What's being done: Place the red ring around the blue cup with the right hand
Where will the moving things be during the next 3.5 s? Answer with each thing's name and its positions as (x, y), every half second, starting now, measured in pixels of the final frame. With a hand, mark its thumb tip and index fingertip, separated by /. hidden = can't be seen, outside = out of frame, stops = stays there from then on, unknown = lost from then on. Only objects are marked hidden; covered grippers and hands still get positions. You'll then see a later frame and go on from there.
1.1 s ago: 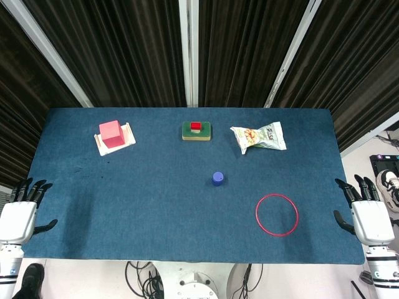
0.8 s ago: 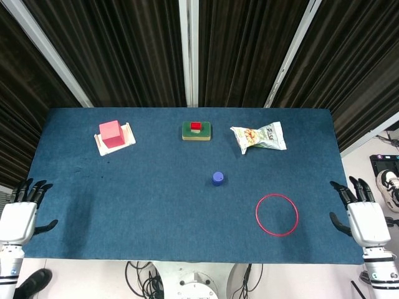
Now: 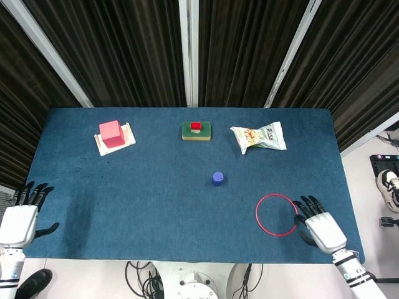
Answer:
red ring: (277, 215) (277, 215) (276, 214) (278, 210) (277, 199) (266, 178) (226, 178) (226, 185)
right hand: (297, 217)/(294, 202) (291, 219)/(286, 206) (289, 219)/(285, 206) (289, 216)/(286, 207) (291, 204)/(289, 198) (280, 184)/(279, 177) (238, 177)/(238, 171) (243, 194)/(230, 166)

